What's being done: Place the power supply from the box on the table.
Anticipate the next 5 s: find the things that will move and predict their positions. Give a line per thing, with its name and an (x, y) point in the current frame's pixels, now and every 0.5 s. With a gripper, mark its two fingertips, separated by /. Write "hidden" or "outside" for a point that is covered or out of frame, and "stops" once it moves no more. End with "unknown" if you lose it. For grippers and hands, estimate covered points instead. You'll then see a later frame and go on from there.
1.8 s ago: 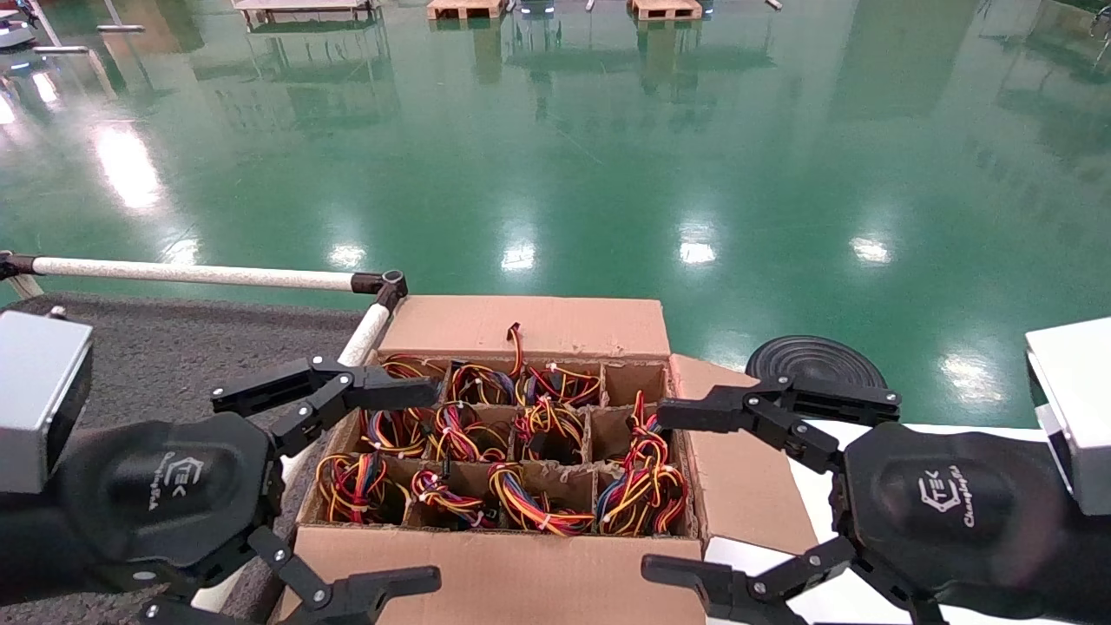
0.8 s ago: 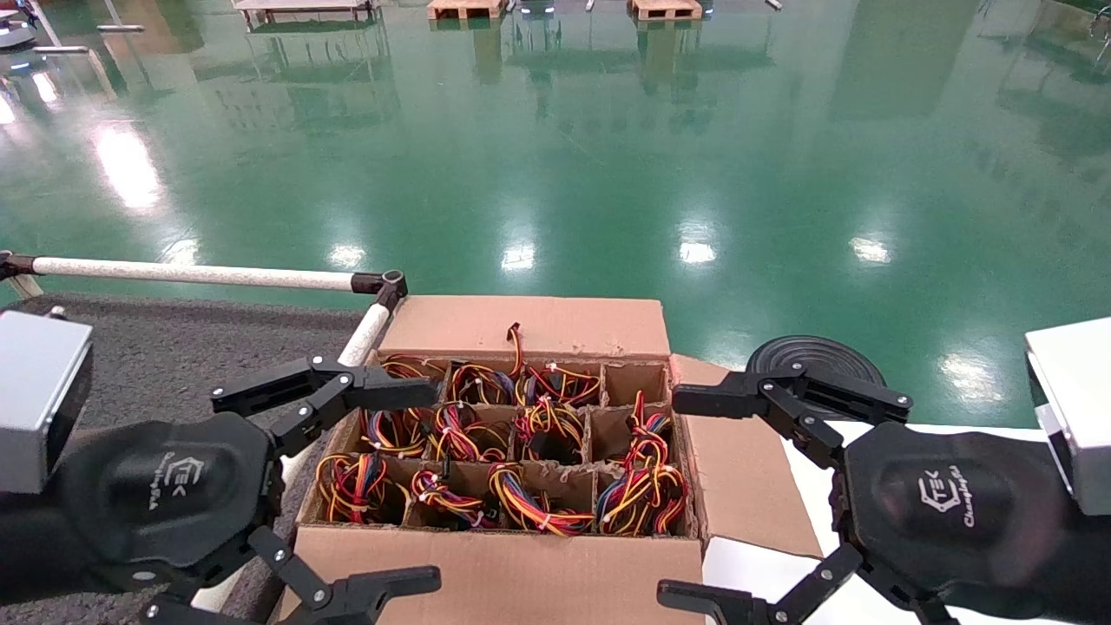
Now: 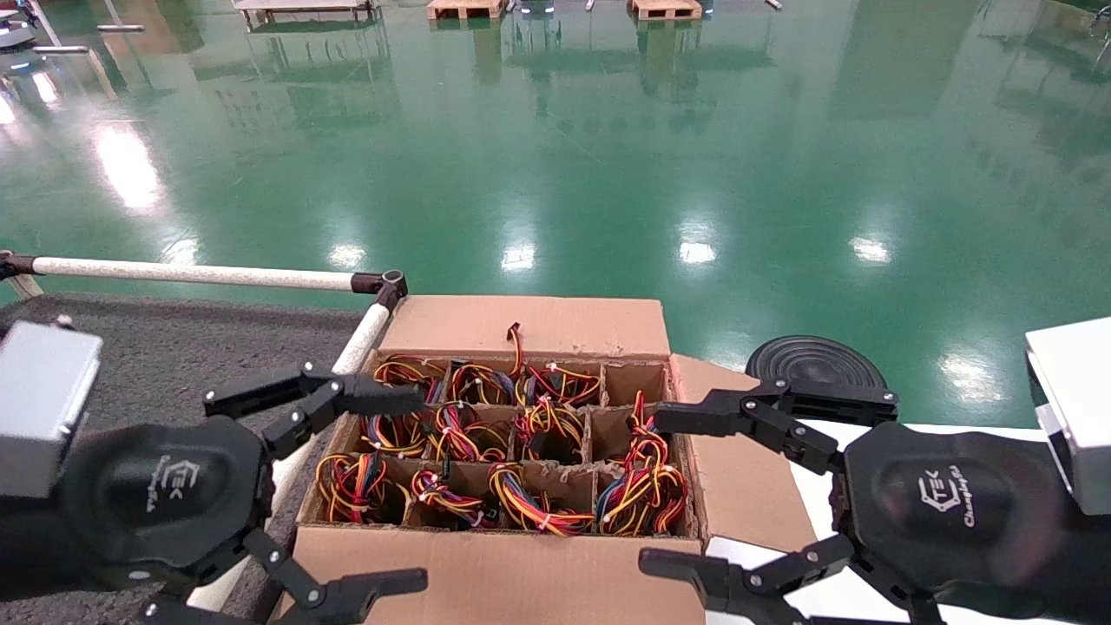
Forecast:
robot's left gripper: (427, 581)/(426, 439) outside/(382, 524) outside/(346, 542) (352, 572)/(366, 479) (379, 549)/(393, 451) (377, 569)/(392, 474) (390, 547)/(402, 458) (401, 535)/(413, 446) (409, 538)/(421, 451) (419, 533)/(431, 448) (421, 524)/(433, 441)
robot's right gripper: (793, 614)/(791, 459) (771, 570)/(772, 485) (764, 538)/(764, 511) (763, 528)/(763, 520) stops

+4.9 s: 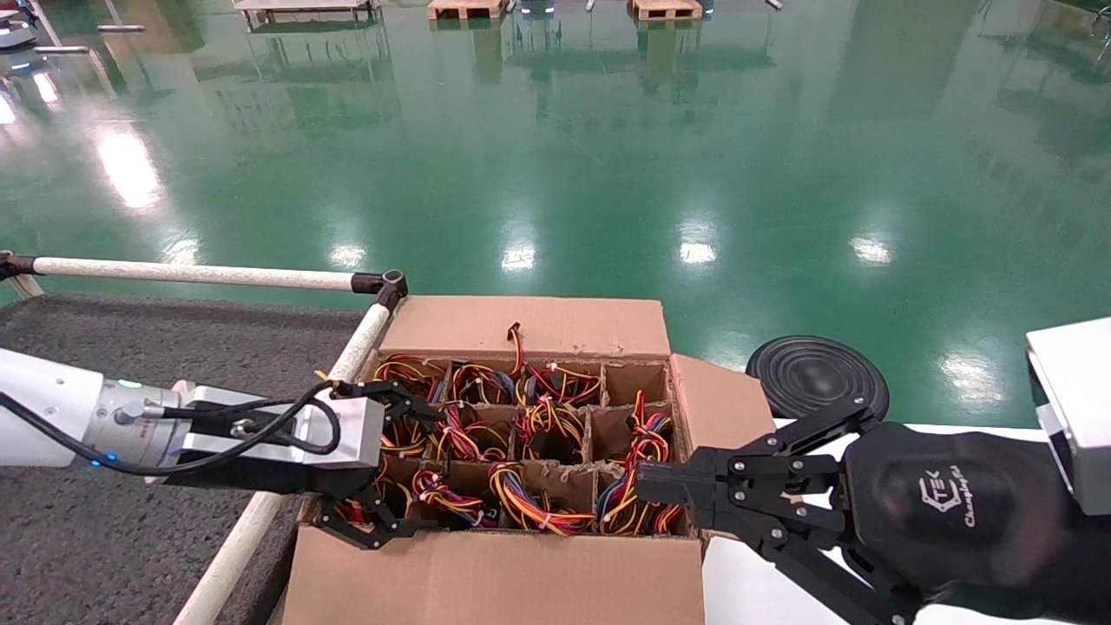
gray power supply with colored cables: (453, 504) (453, 506) (452, 513) (451, 516) (452, 516) (453, 511) (453, 507) (448, 484) (438, 450) (429, 415) (364, 341)
robot's left gripper: (422, 525)/(434, 441) (421, 532)/(433, 448) (425, 545)/(438, 460) (428, 554)/(443, 469) (430, 554)/(445, 469) (435, 547)/(448, 473) (445, 528)/(452, 487) (447, 506)/(449, 493) (432, 425)/(433, 418) (421, 300)/(422, 293) (360, 190)/(360, 184)

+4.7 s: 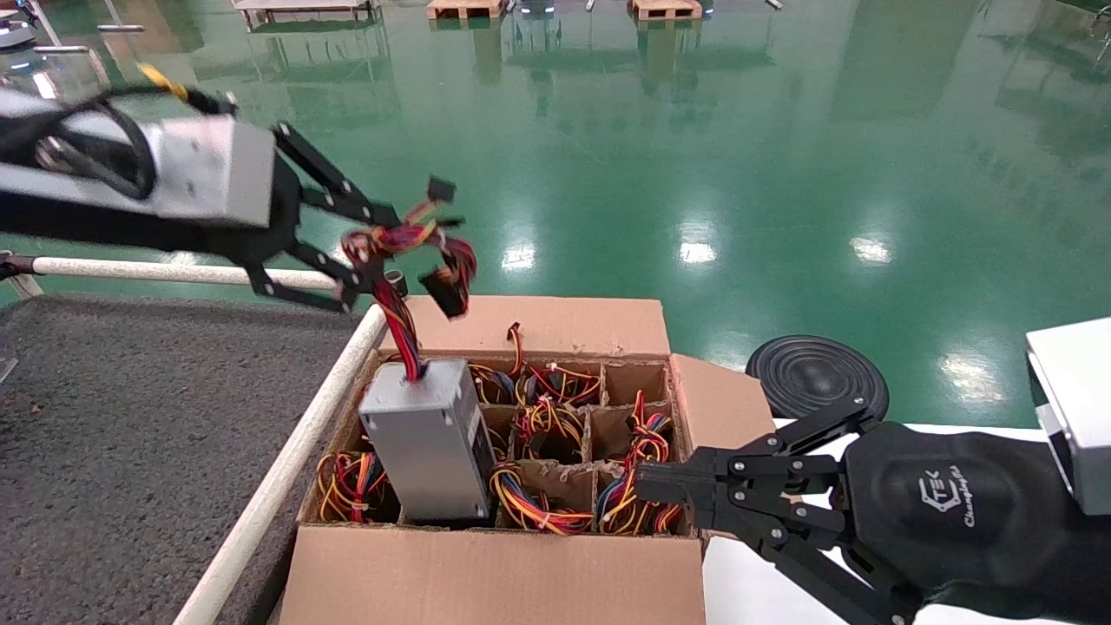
gray power supply with colored cables: (425, 401) (324, 301) (192, 276) (112, 314) (96, 348) (92, 375) (88, 379) stops
robot's left gripper: (407, 252)/(408, 246) (312, 159)/(312, 153) (162, 143)/(161, 138) (75, 190)/(75, 185) (59, 231)/(58, 227) (71, 279)/(70, 274) (59, 291)/(58, 287) (29, 307)/(28, 303) (35, 342)/(35, 338) (50, 351)/(50, 347) (55, 357)/(54, 346)

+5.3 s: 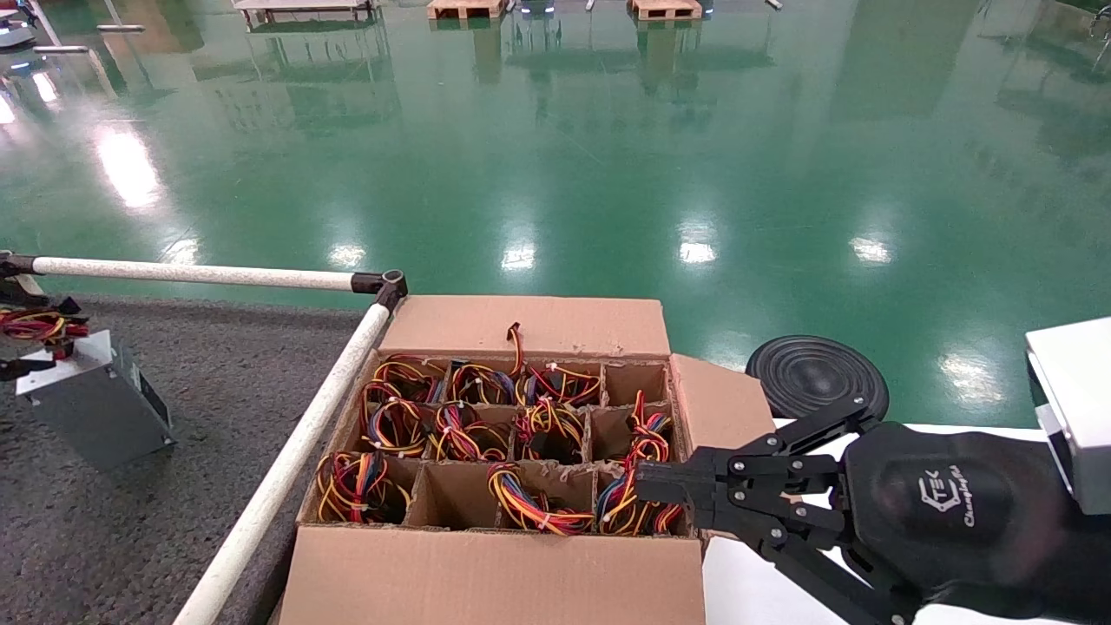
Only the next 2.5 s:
robot's left gripper: (55, 365)/(53, 339) (51, 378)/(47, 322) (68, 363)/(60, 288) (138, 318)/(125, 239) (249, 307)/(229, 221) (305, 297)/(281, 206)

